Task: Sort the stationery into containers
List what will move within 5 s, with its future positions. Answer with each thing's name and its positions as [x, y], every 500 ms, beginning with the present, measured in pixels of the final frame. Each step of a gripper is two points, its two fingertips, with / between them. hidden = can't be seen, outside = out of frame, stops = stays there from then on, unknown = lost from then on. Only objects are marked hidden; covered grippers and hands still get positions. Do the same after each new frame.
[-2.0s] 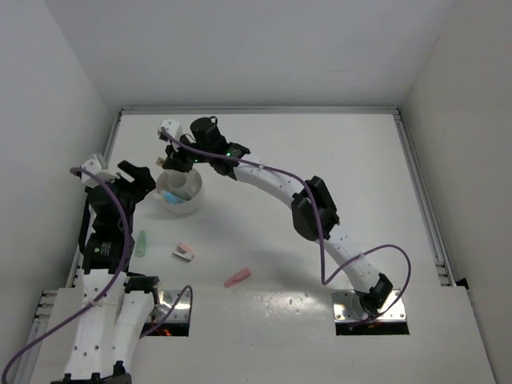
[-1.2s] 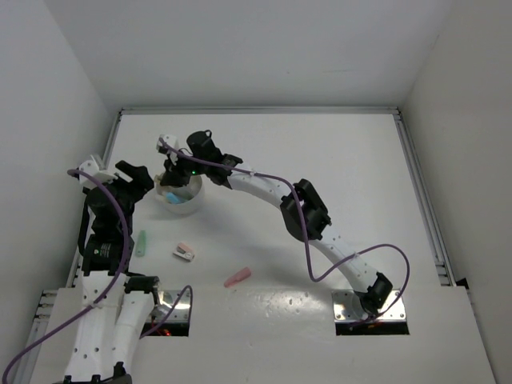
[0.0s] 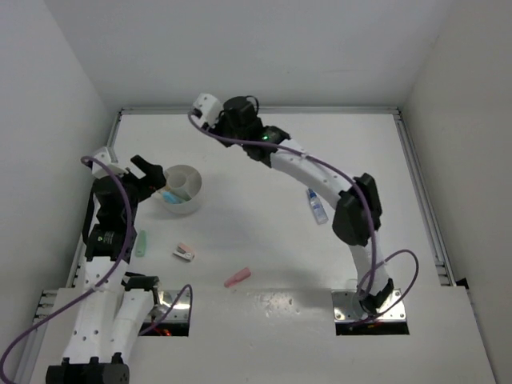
clear spray bottle with blue cap: [317, 206] [317, 206] [317, 206] [315, 206] [272, 186] [213, 160] [174, 159] [172, 163] [175, 174] [178, 180] [178, 181]
robot's left gripper: [135, 180]/[160, 166] [154, 182]/[177, 172] [153, 182]/[176, 172] [153, 182]/[176, 171] [151, 182]/[174, 171] [133, 179]/[157, 166] [127, 178]/[150, 164] [129, 178]/[152, 164] [129, 178]/[152, 164] [145, 171]/[145, 171] [197, 201]/[214, 190]
robot's right gripper: [217, 131]/[222, 123] [305, 194]/[319, 180] [311, 210]/[323, 201] [315, 210]/[318, 208] [261, 164]/[264, 159] [202, 153]/[204, 149] [168, 166]/[168, 161] [164, 174]/[164, 168] [168, 177]/[169, 168] [168, 161]/[168, 160] [231, 126]/[238, 117]

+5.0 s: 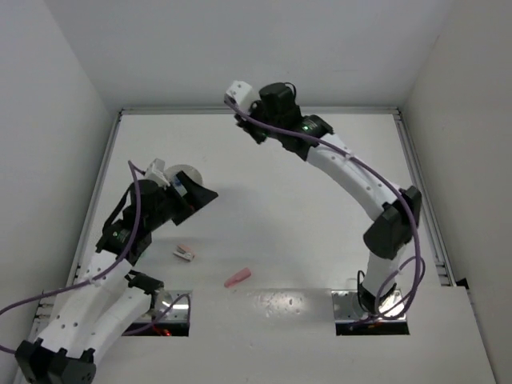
robot's left gripper: [199, 206]/[217, 194] [244, 245]/[264, 229] [229, 290]/[249, 280] [231, 273]/[245, 265] [244, 255]/[262, 255] [230, 263]/[250, 269] [232, 268]/[249, 276] [231, 277]/[243, 282] [237, 262]/[243, 264] [223, 177]/[230, 174] [193, 163]/[199, 159]
robot's right gripper: [244, 128]/[246, 125] [296, 175]/[297, 175] [307, 175]/[308, 174] [305, 183]/[306, 182] [304, 184]/[305, 183] stops

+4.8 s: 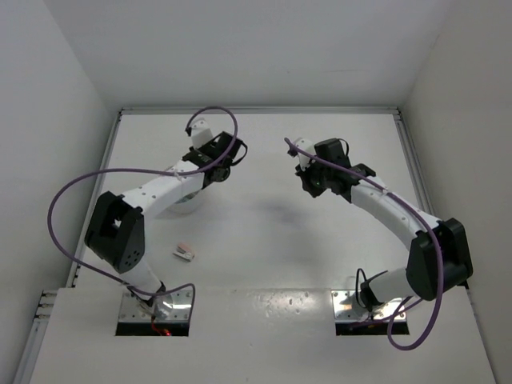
robot's left gripper: [206, 164]/[212, 161] [188, 167]/[195, 164] [189, 173]/[195, 170] [188, 177]/[197, 173] [197, 173]/[197, 173] [163, 195]/[177, 176] [153, 228]/[168, 205] [145, 221]/[164, 201] [136, 236]/[151, 217] [137, 250]/[153, 232] [136, 245]/[148, 234]
robot's right gripper: [304, 187]/[304, 187] [304, 188]/[304, 187] [304, 188]/[304, 187] [304, 188]/[304, 187] [304, 188]/[304, 187] [302, 189]/[303, 189] [299, 211]/[300, 210] stops

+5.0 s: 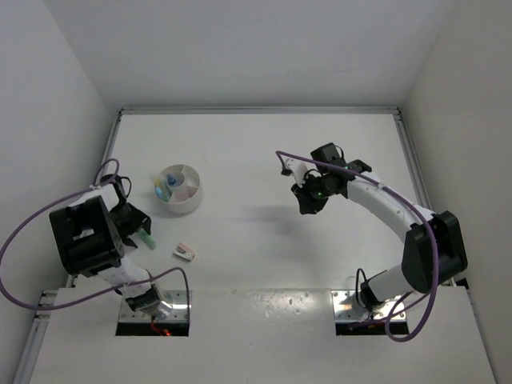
green highlighter: [146, 238] [147, 240] [162, 224] [182, 201] hidden hidden hidden hidden hidden hidden [184, 198]
robot's left gripper: [136, 246]/[148, 234] [143, 240]/[148, 235] [146, 206]/[151, 202] [170, 187]/[175, 183] [179, 184]/[184, 180] [180, 181]/[185, 177] [176, 182]/[182, 178] [174, 187]/[179, 183] [176, 181]/[179, 179] [168, 233]/[186, 211] [182, 274]/[194, 252]

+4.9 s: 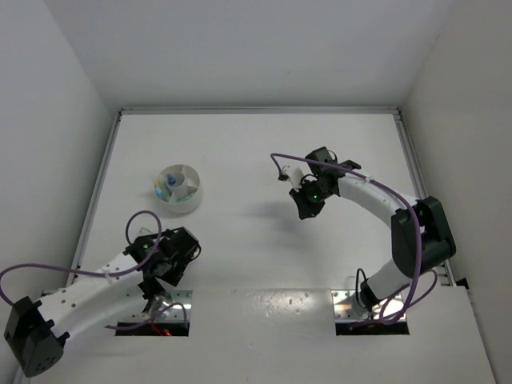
pink and white mini stapler: hidden [184, 252] [192, 238] [201, 224] [208, 182] [196, 174] [187, 169] [190, 175] stops
robot's left gripper: [181, 273]/[194, 251] [182, 262]/[193, 241] [181, 257]/[187, 246] [183, 249]/[189, 242] [207, 176]/[214, 171] [190, 168]/[199, 165] [182, 165]/[190, 162] [185, 171]/[193, 168] [183, 173]/[196, 167] [183, 169]/[193, 165] [170, 141]/[200, 137]
robot's right gripper: [300, 218]/[301, 217] [301, 216]/[301, 216] [301, 217]/[302, 216] [301, 216]/[302, 215] [301, 216]/[302, 215] [301, 216]/[302, 215] [301, 216]/[302, 215] [301, 216]/[302, 215] [302, 216]/[302, 216] [302, 216]/[302, 216] [303, 199]/[321, 184]

